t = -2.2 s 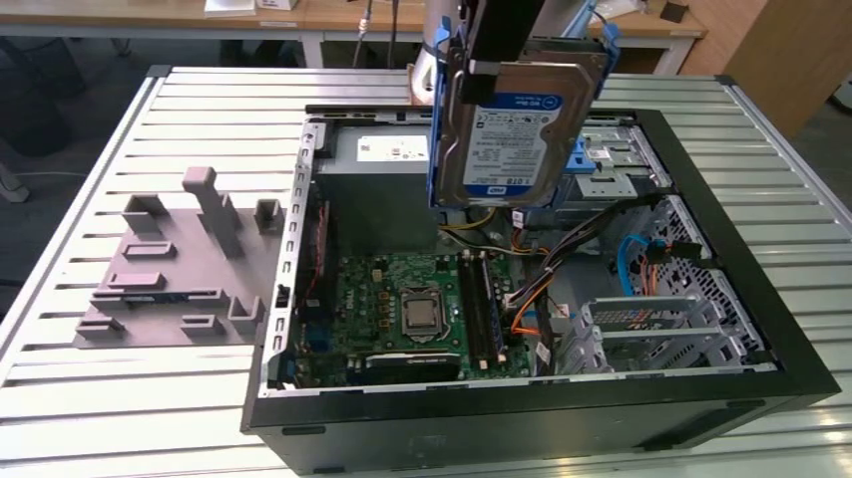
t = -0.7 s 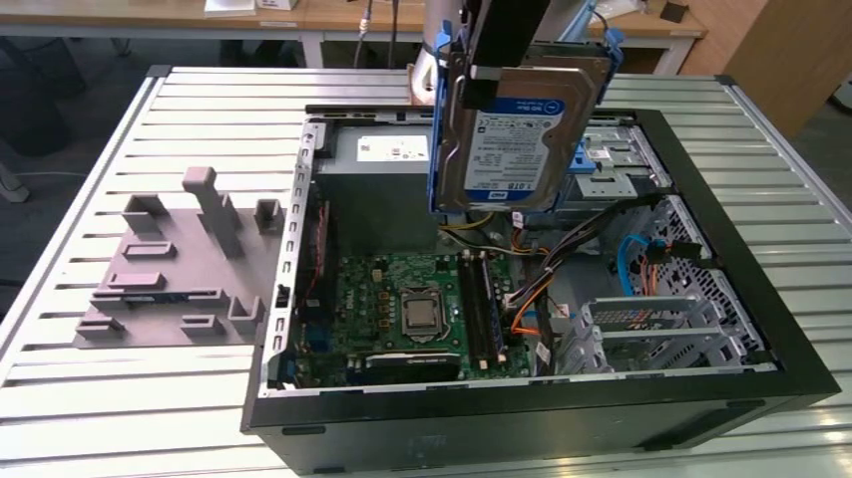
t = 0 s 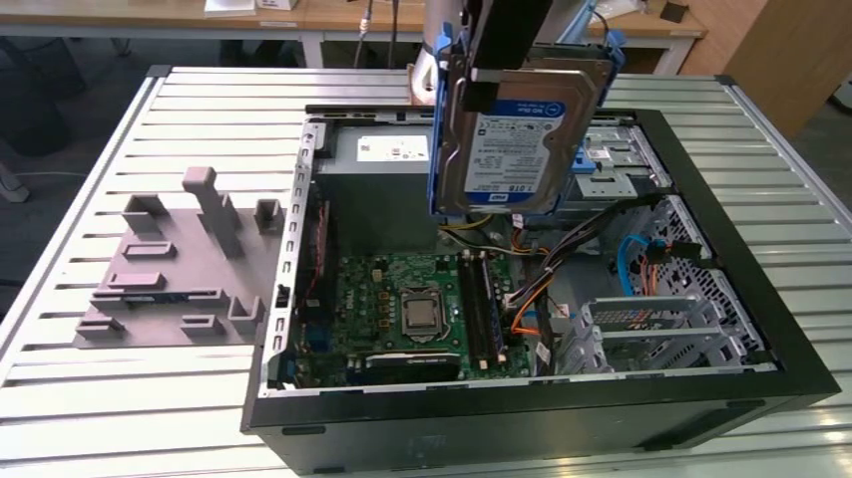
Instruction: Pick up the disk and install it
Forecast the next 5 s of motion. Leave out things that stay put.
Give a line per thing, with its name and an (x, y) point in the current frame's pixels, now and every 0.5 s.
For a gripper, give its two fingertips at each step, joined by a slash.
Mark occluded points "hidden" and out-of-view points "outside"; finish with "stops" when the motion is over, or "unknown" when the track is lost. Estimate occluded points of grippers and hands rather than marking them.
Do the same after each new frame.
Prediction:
hard disk in blue caddy: (515, 131) (516, 133) (517, 135) (518, 136) (519, 138) (522, 143) (526, 150) (534, 156) (542, 161) (550, 167) (559, 178)
gripper: (475, 86)/(479, 108) (475, 87)/(479, 110) (476, 89)/(480, 112) (476, 90)/(480, 113) (477, 92)/(481, 116) (479, 97)/(484, 121) (482, 103)/(486, 128) (485, 113)/(490, 139) (501, 115)/(507, 141) (504, 121)/(510, 148) (507, 136)/(513, 164)

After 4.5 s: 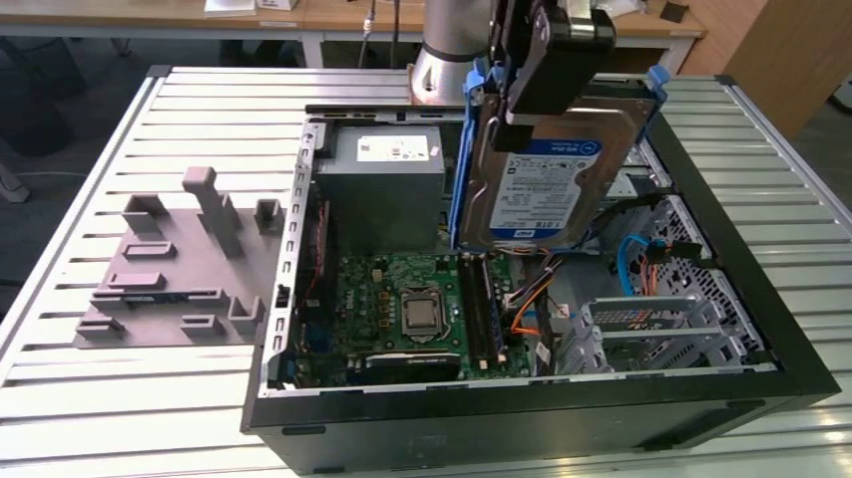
hard disk in blue caddy: (550, 167) (559, 178) (567, 188) (575, 195) (580, 199) (586, 203) (591, 206) (600, 210) (609, 215) (618, 219) (627, 223)
gripper: (504, 121)/(510, 148) (507, 136)/(513, 164) (519, 144)/(527, 172) (531, 155)/(539, 184) (535, 159)/(543, 188) (544, 160)/(553, 190) (548, 160)/(557, 190) (557, 161)/(567, 190) (572, 162)/(583, 192) (577, 169)/(588, 199) (588, 177)/(599, 208)

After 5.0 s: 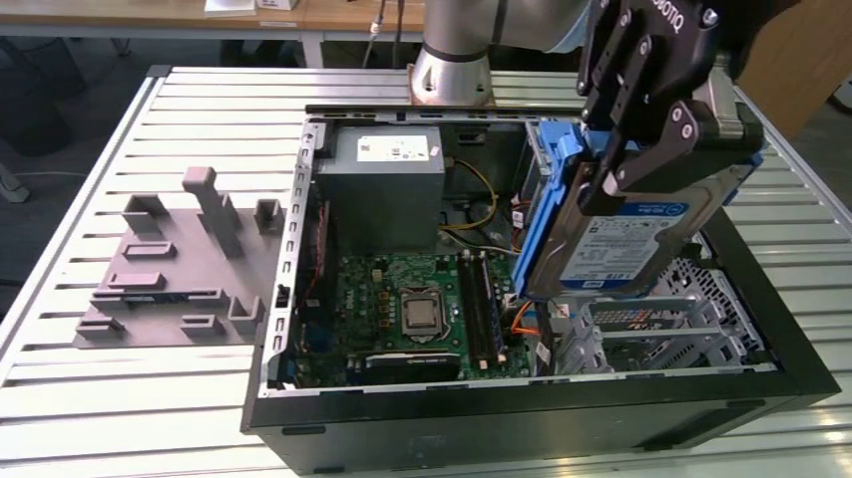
hard disk in blue caddy: (627, 223) (636, 231) (644, 238) (646, 238) (649, 238) (652, 238) (655, 238) (659, 238) (665, 238) (672, 239) (680, 240)
gripper: (588, 177)/(599, 208) (597, 188)/(609, 219) (604, 191)/(617, 223) (607, 191)/(620, 223) (609, 191)/(622, 223) (610, 191)/(624, 223) (612, 191)/(626, 223) (616, 191)/(630, 223) (624, 191)/(639, 223) (637, 191)/(652, 223) (640, 194)/(655, 225)

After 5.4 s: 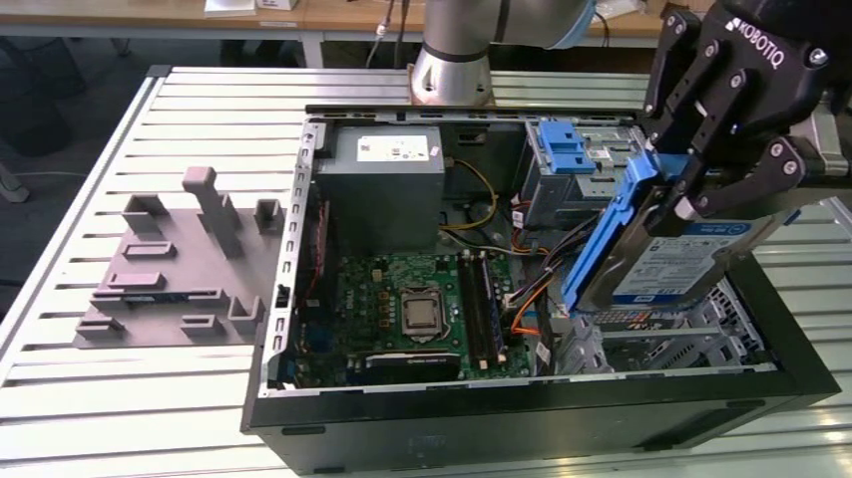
hard disk in blue caddy: (686, 240) (698, 243) (701, 246) (707, 249) (715, 252) (712, 258) (710, 263) (707, 265) (705, 268) stops
gripper: (651, 194)/(666, 226) (662, 197)/(678, 228) (664, 201)/(681, 232) (672, 205)/(690, 236) (678, 208)/(696, 239) (677, 214)/(695, 246) (676, 220)/(693, 251) (675, 223)/(692, 254) (674, 225)/(691, 256) stops

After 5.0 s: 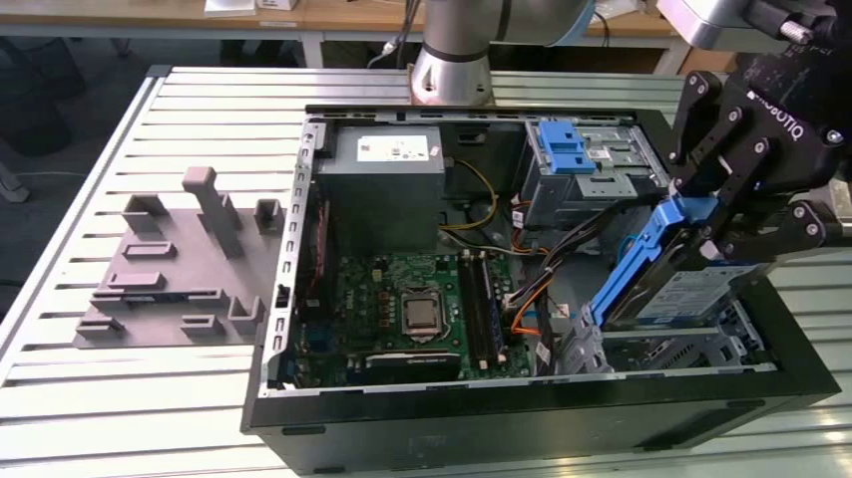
hard disk in blue caddy: (700, 272) (676, 296) (651, 320) (636, 335) stops
gripper: (670, 230)/(687, 261) (668, 233)/(685, 265) (664, 233)/(684, 272) (662, 248)/(674, 271) (663, 263)/(664, 266) (661, 269)/(662, 270) (656, 276)/(656, 277) (651, 282)/(651, 283) stops

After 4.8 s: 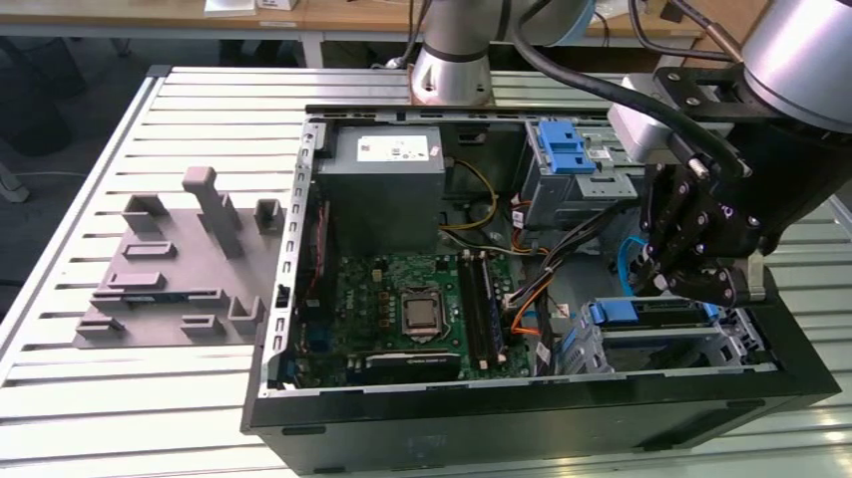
gripper: (647, 287)/(647, 288) (647, 288)/(647, 288) (653, 287)/(654, 288) (672, 287)/(673, 287) (690, 286)/(690, 287) (695, 280)/(696, 281) (700, 271)/(701, 271) (700, 257)/(700, 258) (694, 245)/(695, 246) (694, 243)/(694, 243) (690, 240)/(694, 247)

